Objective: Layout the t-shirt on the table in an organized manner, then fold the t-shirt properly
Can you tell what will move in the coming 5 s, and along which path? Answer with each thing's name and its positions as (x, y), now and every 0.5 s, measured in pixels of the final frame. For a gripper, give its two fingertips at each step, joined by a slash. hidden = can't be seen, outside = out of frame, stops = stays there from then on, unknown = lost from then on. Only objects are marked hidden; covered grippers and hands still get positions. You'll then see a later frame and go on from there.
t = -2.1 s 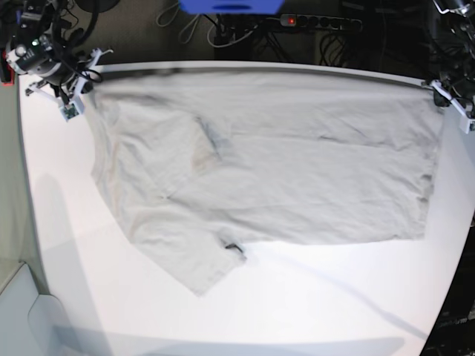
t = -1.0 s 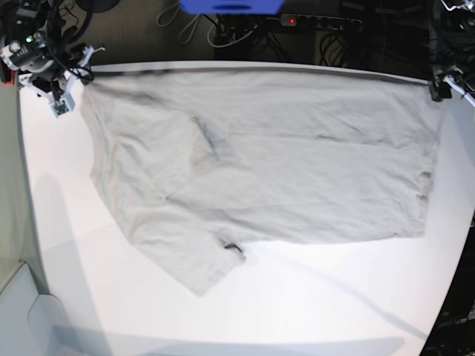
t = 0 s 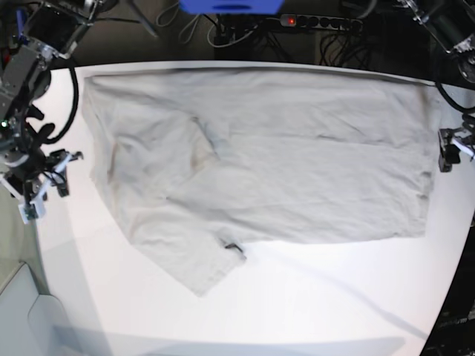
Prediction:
light grey t-shirt: (254, 165) (254, 165) (254, 165) (254, 165) (254, 165) (253, 164) (249, 163) (245, 163) stops
robot's left gripper: outside/(442, 168) (470, 190)/(436, 195) (459, 226)/(424, 232) (456, 225)/(421, 231) (455, 216)/(421, 222) (449, 232)/(416, 236) (438, 226)/(408, 231) (438, 225)/(406, 234) (420, 217)/(389, 225) (403, 217)/(399, 217) (404, 216)/(403, 216)
robot's right gripper: (67, 192)/(48, 196) (116, 225)/(99, 229) (141, 246)/(126, 247) (135, 235)/(120, 236) (148, 229)/(138, 231) (143, 229)/(141, 229) (132, 227)/(131, 227) (128, 222)/(127, 222) stops

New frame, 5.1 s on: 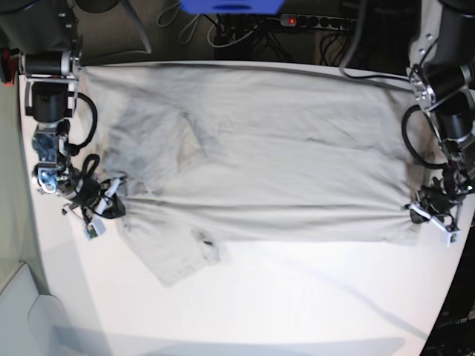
light grey t-shirt: (244, 162) (240, 154) (241, 151) (240, 142) (246, 136) (251, 129) (251, 125) (250, 121) (248, 119) stops
robot's left gripper: (413, 220)/(412, 220) (417, 222)/(416, 223) (427, 222)/(426, 222) (425, 216)/(424, 216) (436, 203)/(435, 203) (434, 188)/(433, 188) (450, 178)/(450, 178) (440, 151)/(440, 151) (441, 156)/(440, 157) (440, 155)/(439, 156) (441, 141)/(430, 144)
robot's right gripper: (124, 215)/(122, 215) (102, 220)/(100, 220) (100, 216)/(98, 217) (100, 195)/(98, 196) (110, 166)/(108, 167) (111, 158)/(109, 159) (112, 158)/(110, 159) (112, 154)/(111, 155) (116, 128)/(114, 129) (120, 111)/(118, 111) (124, 107)/(109, 113)

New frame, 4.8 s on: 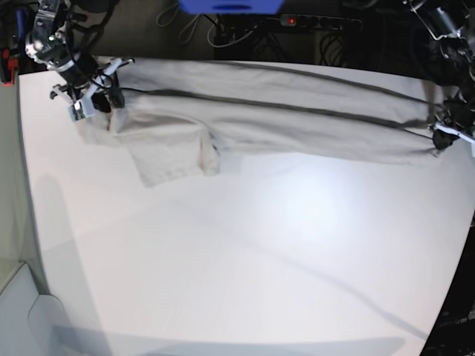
light grey t-shirt: (247, 116) (247, 116) (247, 116) (247, 116) (247, 116) (247, 116) (248, 116) (253, 112) stops
robot's left gripper: (441, 146)/(438, 148) (439, 140)/(428, 144) (438, 137)/(427, 141) (437, 137)/(426, 140) (437, 138)/(427, 141) (437, 139)/(426, 142) (437, 140)/(426, 144) (438, 145)/(426, 149) (438, 146)/(427, 150) (439, 145)/(426, 150) (448, 136)/(422, 145)
robot's right gripper: (123, 107)/(112, 111) (116, 115)/(99, 123) (112, 159)/(95, 168) (163, 172)/(148, 181) (156, 183)/(142, 192) (154, 180)/(147, 184) (147, 187)/(146, 188) (130, 137)/(128, 138) (115, 114)/(114, 115) (122, 106)/(121, 106) (130, 101)/(113, 107)

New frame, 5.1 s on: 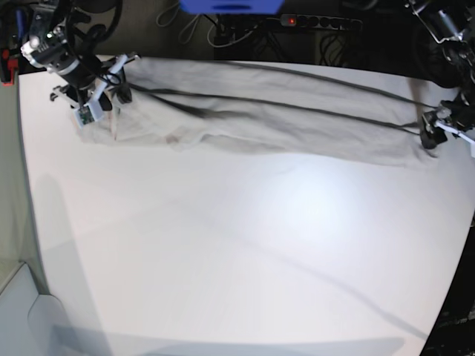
light grey t-shirt: (255, 110) (255, 110) (255, 110) (255, 111) (241, 110) (231, 109) (222, 108) stops
robot's left gripper: (452, 137)/(425, 146) (446, 139)/(420, 147) (426, 140)/(424, 141) (433, 152)/(431, 152) (394, 154)/(391, 154) (297, 135)/(294, 133) (284, 130)/(282, 129) (272, 121)/(267, 116) (250, 125)/(247, 122) (259, 132)/(242, 115) (316, 162)/(292, 145)
robot's right gripper: (130, 101)/(113, 108) (130, 103)/(113, 110) (127, 109)/(111, 116) stops

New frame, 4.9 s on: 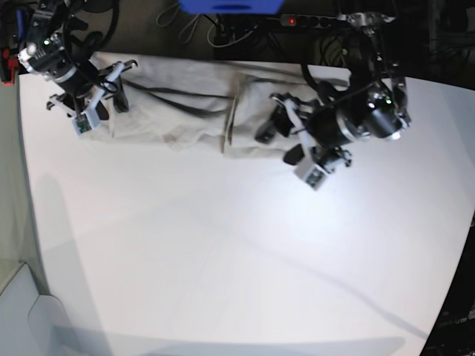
light grey t-shirt: (218, 108) (218, 108) (218, 108) (216, 108) (220, 111) (252, 119) (252, 119) (252, 119) (252, 119) (252, 119) (265, 121)
robot's left gripper: (281, 155)/(258, 135) (361, 139)/(337, 130) (339, 132)/(314, 120) (326, 127)/(312, 121) (328, 132)/(325, 131) (365, 134)/(362, 134) (364, 128)/(361, 128) stops
robot's right gripper: (127, 110)/(110, 117) (127, 112)/(111, 119) (128, 111)/(111, 118) (128, 111)/(111, 118) (126, 111)/(109, 118) (137, 102)/(120, 109) (147, 129)/(130, 134) (133, 123)/(118, 125) (144, 117)/(128, 119) (152, 122)/(143, 123) (147, 131)/(144, 132)

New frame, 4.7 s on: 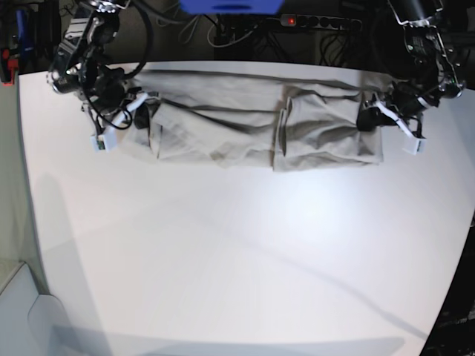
light grey t-shirt: (252, 119) (272, 123) (292, 125) (305, 131) (306, 136) (303, 138) (300, 139) (305, 135) (311, 129) (316, 123) (320, 121)
robot's left gripper: (363, 126)/(360, 126) (362, 126)/(359, 126) (362, 126)/(359, 126) (355, 127)/(352, 127) (353, 127)/(351, 127) (346, 126)/(344, 126) (347, 126)/(344, 126) (347, 124)/(345, 124) (359, 122)/(357, 122) (363, 121)/(360, 121) (369, 127)/(366, 127)
robot's right gripper: (149, 121)/(146, 122) (168, 137)/(164, 138) (280, 125)/(277, 128) (308, 137)/(306, 140) (340, 126)/(339, 130) (351, 148)/(350, 152) (350, 150)/(348, 153) (345, 141)/(340, 150) (364, 130)/(355, 151) (324, 145)/(313, 163) (304, 126)/(294, 143)

